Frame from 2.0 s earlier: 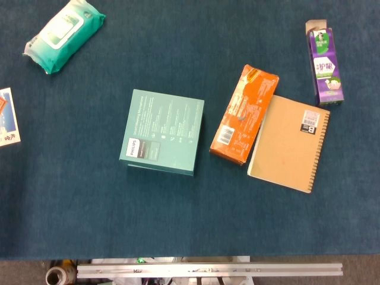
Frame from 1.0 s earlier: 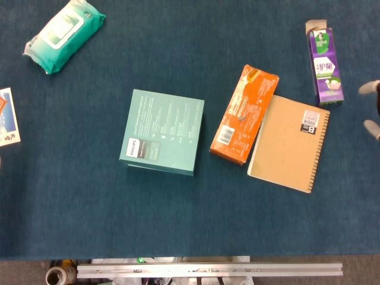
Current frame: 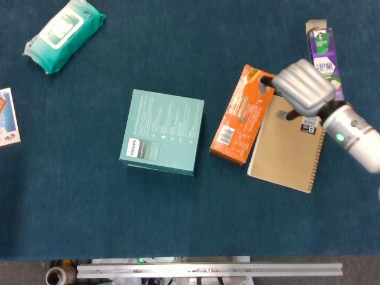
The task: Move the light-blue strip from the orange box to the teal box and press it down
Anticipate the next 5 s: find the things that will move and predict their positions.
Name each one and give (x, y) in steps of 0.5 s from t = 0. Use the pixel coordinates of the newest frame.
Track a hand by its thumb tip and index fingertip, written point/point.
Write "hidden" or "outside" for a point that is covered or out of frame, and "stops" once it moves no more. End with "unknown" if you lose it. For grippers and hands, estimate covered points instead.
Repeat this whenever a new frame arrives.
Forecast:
light-blue strip: (243, 109) (243, 109) (243, 109) (243, 109) (243, 109) (244, 109) (246, 110) (248, 108) (252, 105) (239, 103) (208, 104)
right robot hand: (278, 114)/(263, 93) (251, 106)/(239, 91) (253, 104)/(242, 88) (252, 107)/(241, 94) (251, 109)/(244, 99) (253, 110)/(247, 101) (253, 109)/(249, 102) (252, 108)/(249, 103) (253, 108)/(249, 105) (239, 108)/(235, 105) (208, 110)/(204, 107)

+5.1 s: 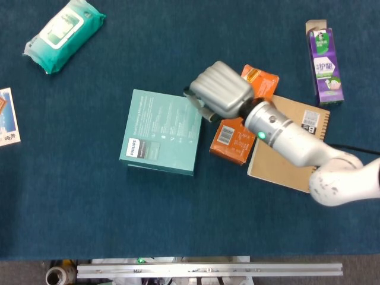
light-blue strip: (201, 105) (180, 113) (174, 115) (169, 116) (170, 119) (176, 123) (181, 127) stops
left robot hand: outside outside outside outside outside outside outside (21, 156)/(28, 111) (82, 142)/(103, 116) (129, 138)/(155, 125) (154, 138)/(179, 125)
right robot hand: (201, 110)/(198, 107) (186, 116)/(183, 113) (181, 119)/(178, 116) (179, 120)/(175, 117) (180, 123)/(175, 120) (185, 128)/(181, 125) (193, 122)/(188, 117) (228, 87)/(221, 79) (299, 71)/(293, 61) (339, 70)/(334, 60) (350, 73)/(345, 64)

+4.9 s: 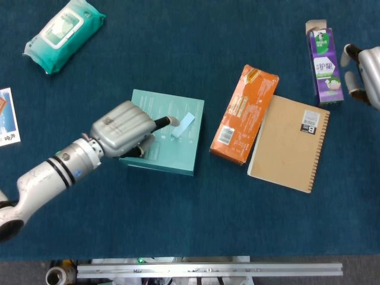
left robot hand: (152, 137)/(178, 123) (160, 143)/(185, 131) (157, 147)/(181, 135) (153, 148)/(176, 136) (149, 149)/(172, 137) (146, 149)/(168, 137) (144, 150)/(167, 138) (146, 153)/(169, 140) (146, 153)/(168, 140) (147, 152)/(169, 140) (144, 150)/(166, 137)
right robot hand: (349, 74)/(344, 65) (356, 72)/(351, 64) (357, 72)/(353, 64) (356, 73)/(351, 65) (356, 73)/(351, 65) (357, 73)/(352, 65) (358, 74)/(353, 65) (361, 74)/(356, 65) (363, 74)/(358, 66) stops

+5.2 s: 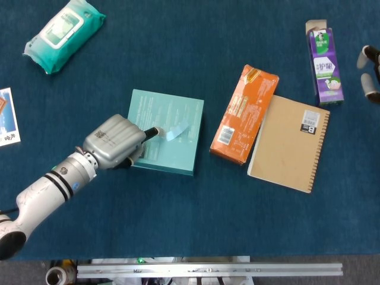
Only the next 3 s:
left robot hand: (141, 148)/(164, 135) (148, 148)/(170, 136) (144, 145)/(165, 131) (143, 148)/(164, 134) (143, 152)/(165, 138) (129, 140)/(152, 122) (74, 123)/(90, 88)

